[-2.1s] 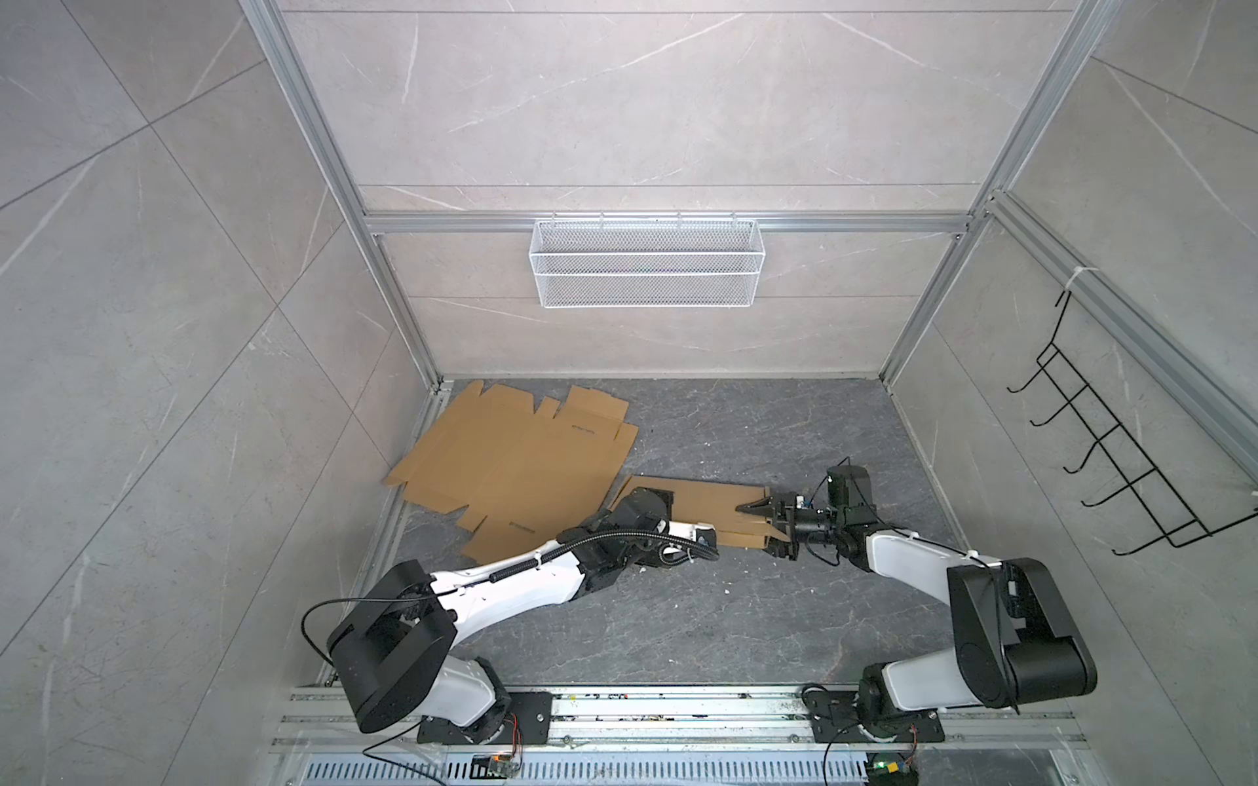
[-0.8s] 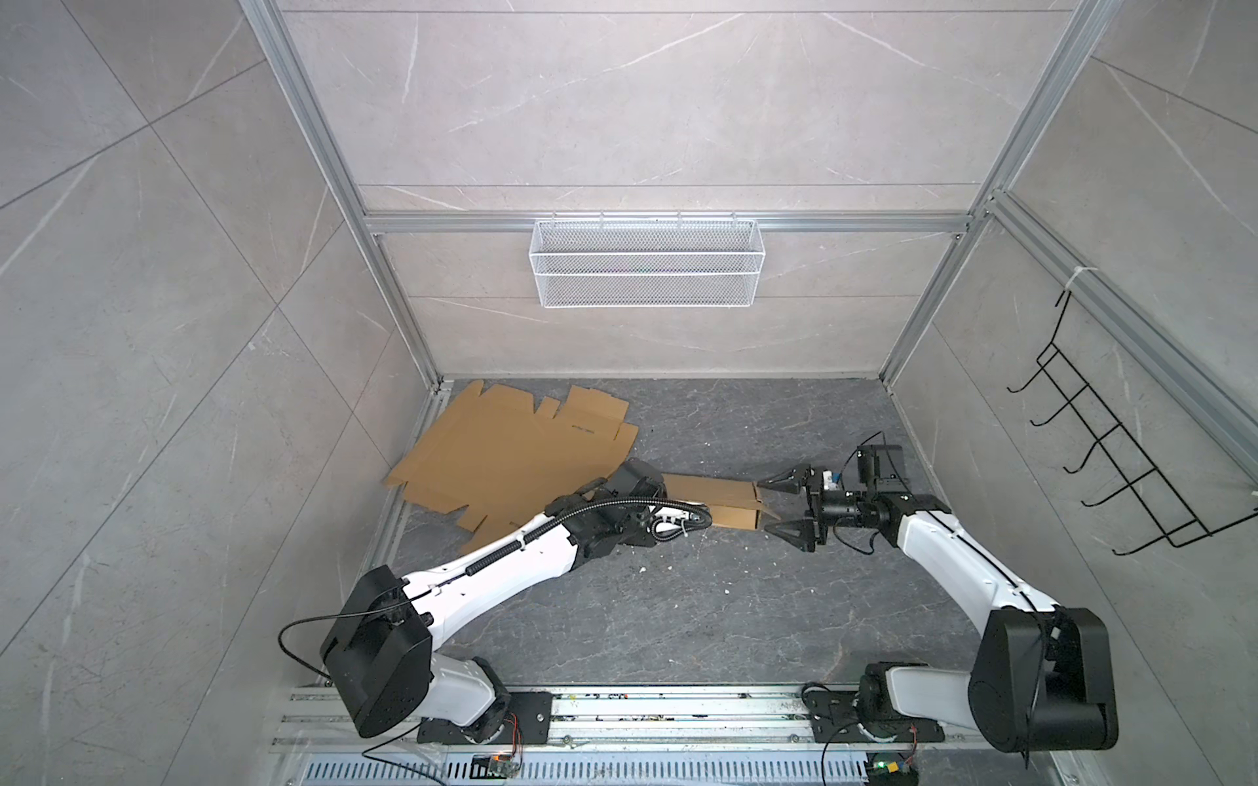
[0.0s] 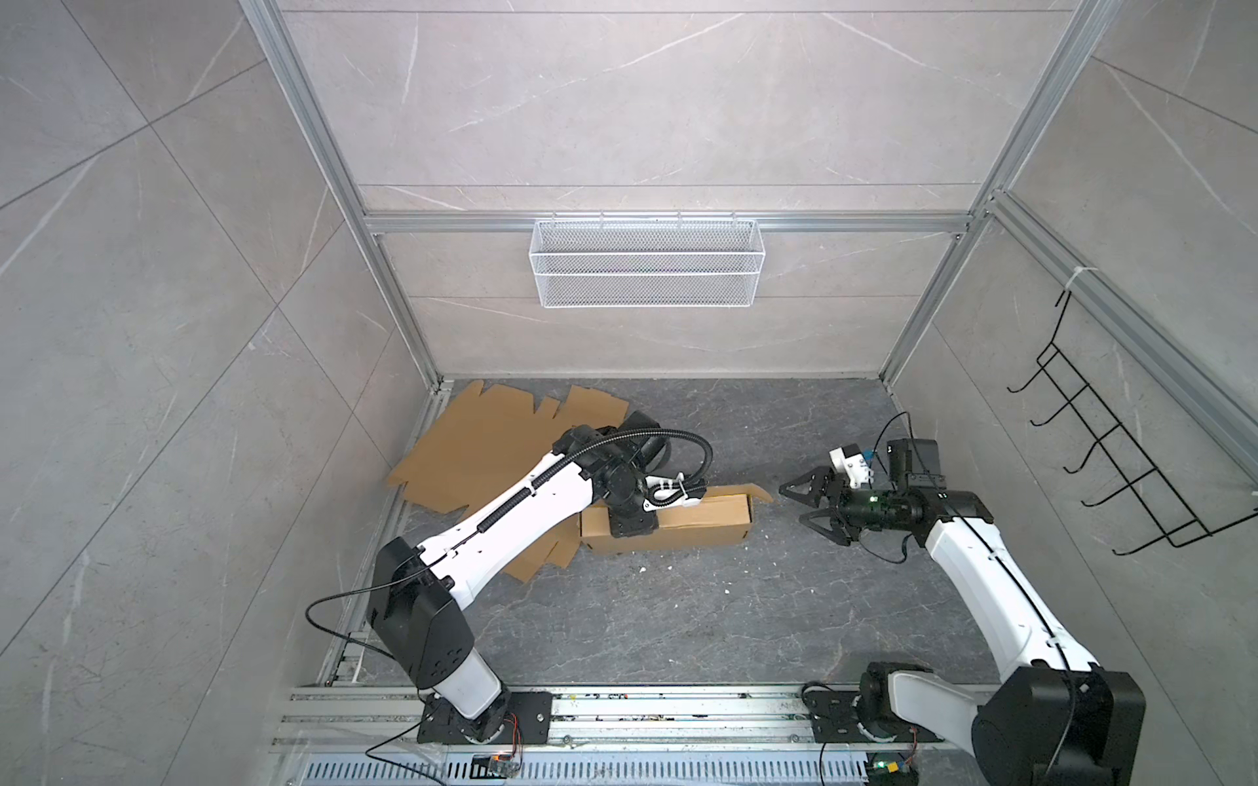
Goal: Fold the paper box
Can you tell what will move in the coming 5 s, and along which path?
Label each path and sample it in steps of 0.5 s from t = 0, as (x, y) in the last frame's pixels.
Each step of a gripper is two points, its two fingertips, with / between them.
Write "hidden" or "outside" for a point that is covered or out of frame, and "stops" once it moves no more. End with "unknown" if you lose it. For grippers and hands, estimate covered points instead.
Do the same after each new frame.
left gripper: (633, 533)/(633, 501) (639, 531)/(637, 499) (643, 527)/(641, 495) (646, 525)/(642, 493) (647, 524)/(643, 493) (647, 523)/(643, 491) (647, 523)/(643, 491) (647, 522)/(643, 491) (646, 516)/(644, 486) (611, 490)/(623, 471) (583, 491)/(585, 476)
right gripper: (778, 489)/(800, 519) (780, 515)/(790, 525) (743, 495)/(747, 503) (740, 493)/(742, 500) (754, 467)/(758, 476) (745, 471)/(751, 479) stops

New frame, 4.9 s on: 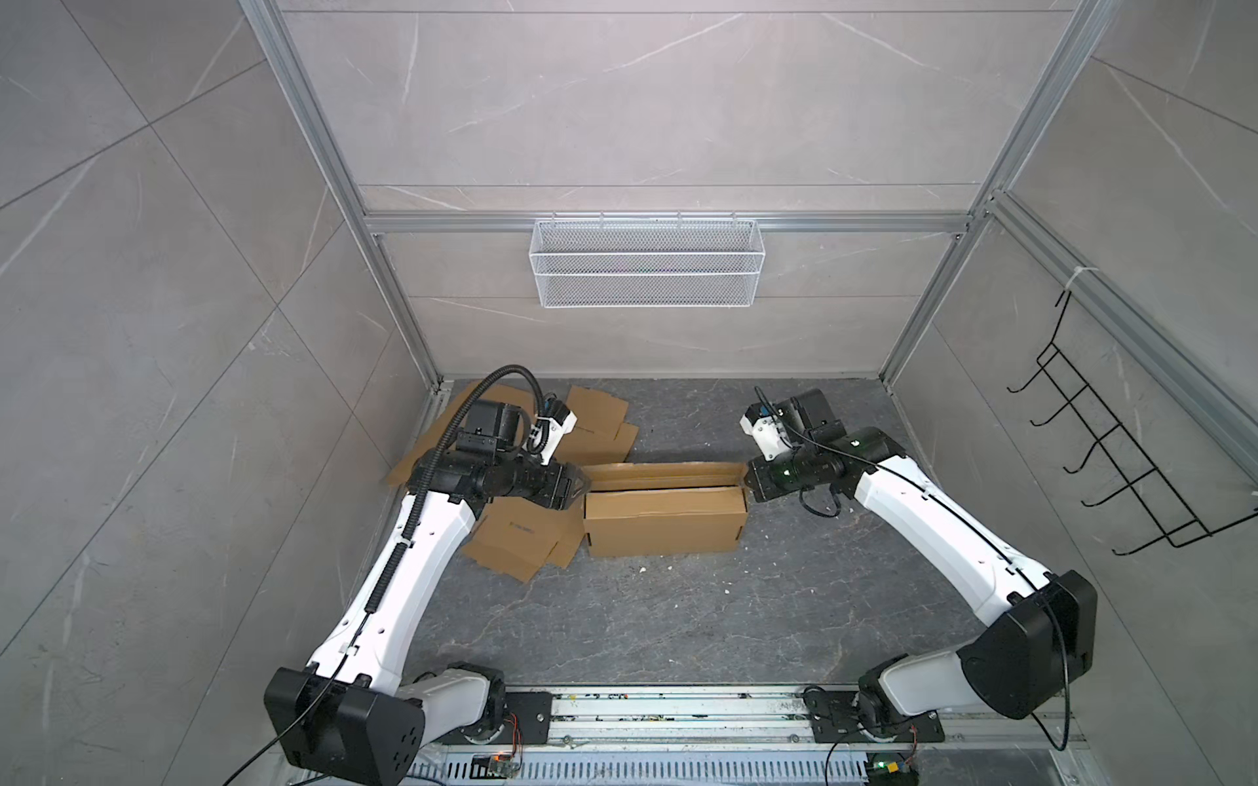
right gripper: (745, 476)/(749, 485) (745, 476)/(749, 485) (742, 476)/(746, 485) (741, 476)/(745, 485) (741, 476)/(745, 485) (741, 474)/(745, 484) (739, 474)/(743, 483) (739, 474)/(743, 483) (739, 474)/(743, 483) (726, 478)/(733, 490) (703, 484)/(719, 507)

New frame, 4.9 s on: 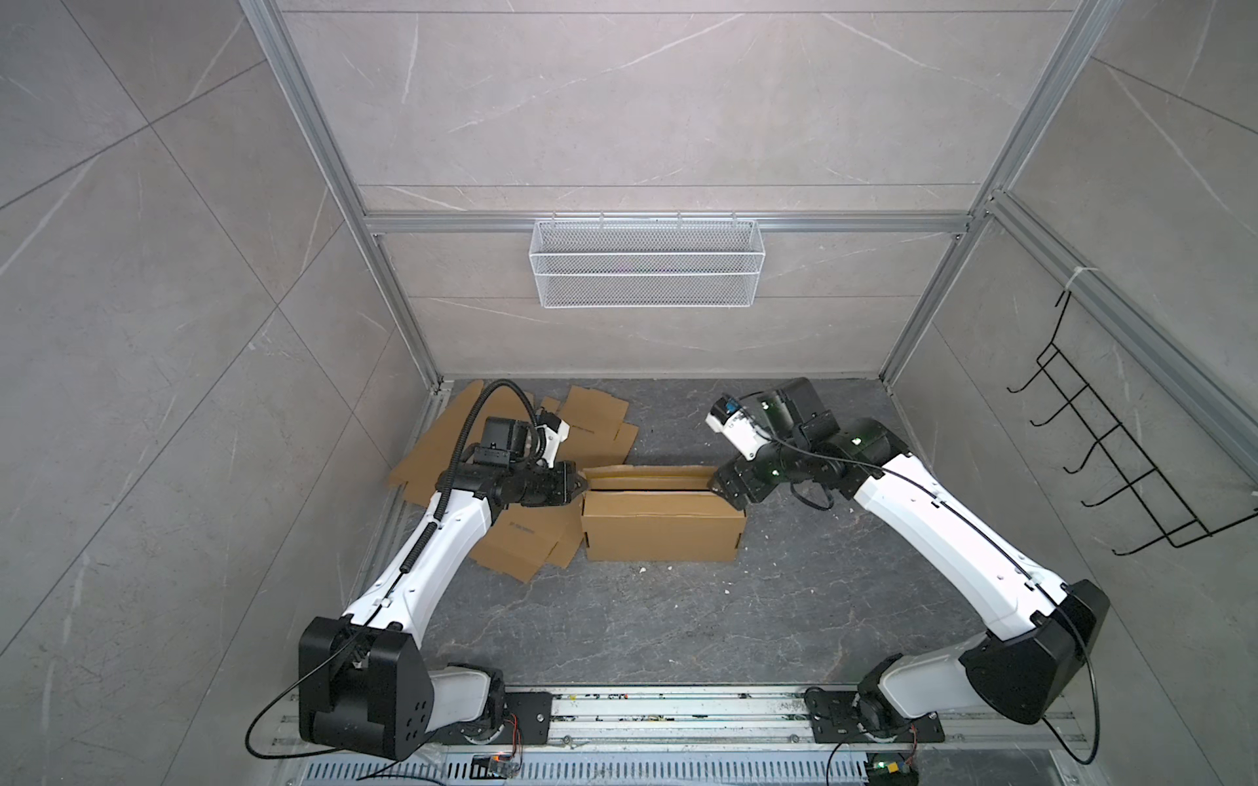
right gripper: (710, 483)/(731, 505) (686, 487)/(684, 513) (682, 495)/(677, 525) (680, 499)/(674, 531) stops

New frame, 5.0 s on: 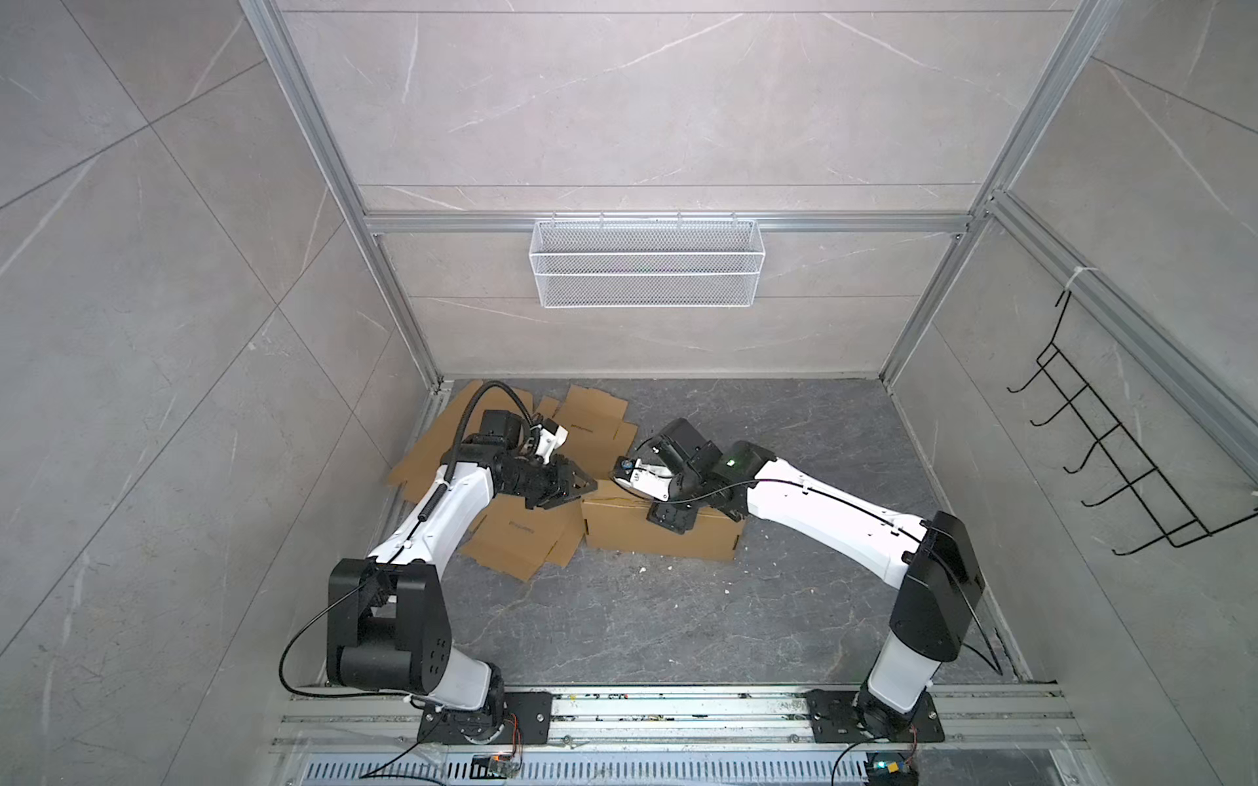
folded brown cardboard box: (662, 521) (664, 521) (664, 521) (664, 521) (670, 525) (685, 538) (695, 547) (696, 545) (699, 551) stops
left gripper: (592, 489)/(598, 483) (592, 489)/(598, 483) (592, 489)/(598, 483) (592, 489)/(596, 483) (596, 494)/(601, 487) (609, 508)/(616, 500) (617, 521)/(624, 511) (617, 532)/(627, 513) (617, 555)/(633, 528) (622, 579)/(636, 559) (632, 571)/(645, 556)
right gripper: (674, 501)/(668, 531) (722, 486)/(724, 501) (738, 491)/(742, 499) (734, 498)/(738, 506) (735, 495)/(740, 503) (748, 496)/(755, 504) (755, 526)/(763, 535) (753, 543)/(762, 553) (758, 561)/(768, 572) (752, 578)/(762, 589) (743, 563)/(753, 574)

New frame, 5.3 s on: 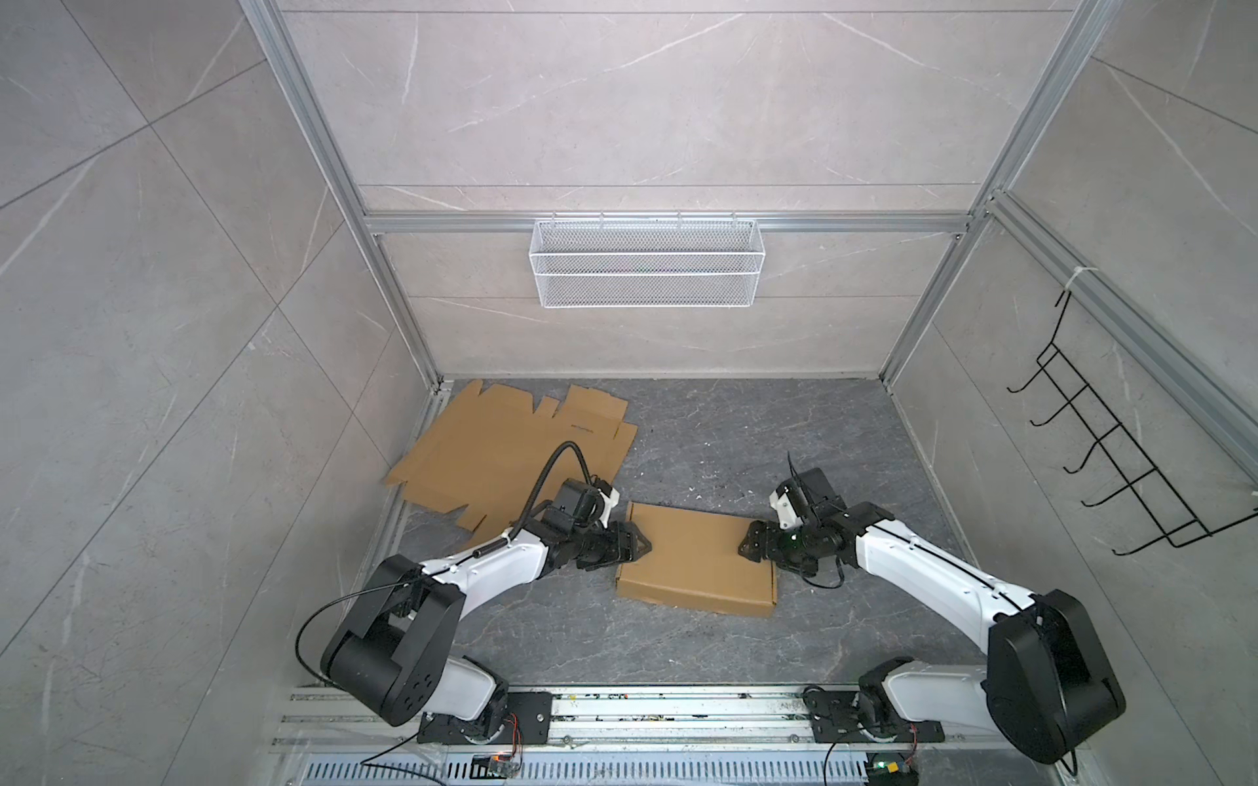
folded brown cardboard box: (698, 558) (743, 501) (800, 458) (818, 458) (828, 468) (830, 479) (830, 480) (830, 481) (839, 479) stops
left gripper: (639, 558)/(653, 544) (688, 495)/(700, 483) (743, 466)/(753, 454) (759, 470)/(771, 458) (765, 479)/(776, 468) (764, 489)/(774, 476) (720, 483)/(722, 461) (639, 492)/(639, 466) (603, 495)/(599, 469) (576, 486)/(568, 462) (562, 483)/(551, 461)
right gripper: (739, 546)/(749, 558) (782, 485)/(792, 493) (822, 424)/(828, 436) (831, 422)/(837, 434) (835, 432)/(841, 442) (830, 437)/(835, 451) (782, 446)/(783, 467) (725, 470)/(729, 489) (727, 468)/(730, 486) (691, 474)/(696, 491) (623, 484)/(632, 497)

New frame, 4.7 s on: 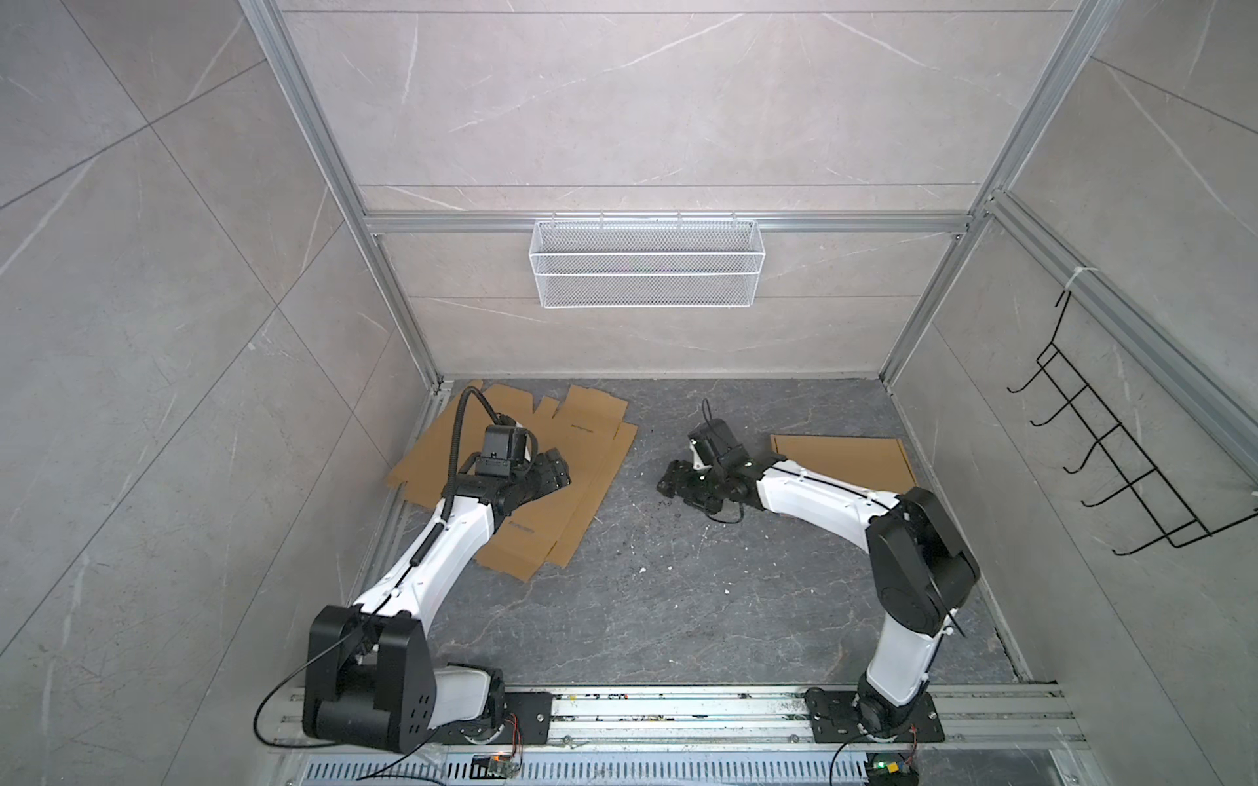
die-cut brown cardboard sheet: (515, 474) (515, 474) (513, 474) (508, 473) (502, 472) (554, 496) (619, 526) (658, 544) (650, 544) (638, 553) (640, 547)
left gripper: (570, 481)/(560, 458) (556, 483)/(544, 464) (554, 503)/(541, 483) (555, 503)/(541, 484) (556, 503)/(542, 485) (569, 488)/(563, 470) (584, 469)/(588, 450) (594, 459)/(602, 440) (627, 508)/(635, 491) (636, 532)/(641, 516) (632, 534)/(636, 518)
right gripper: (658, 481)/(666, 497) (600, 485)/(609, 497) (586, 481)/(596, 493) (583, 484)/(592, 496) (580, 487)/(588, 499) (624, 486)/(634, 500) (680, 484)/(692, 502) (711, 482)/(726, 503) (690, 496)/(706, 516) (665, 512)/(682, 531) (652, 517)/(669, 534)

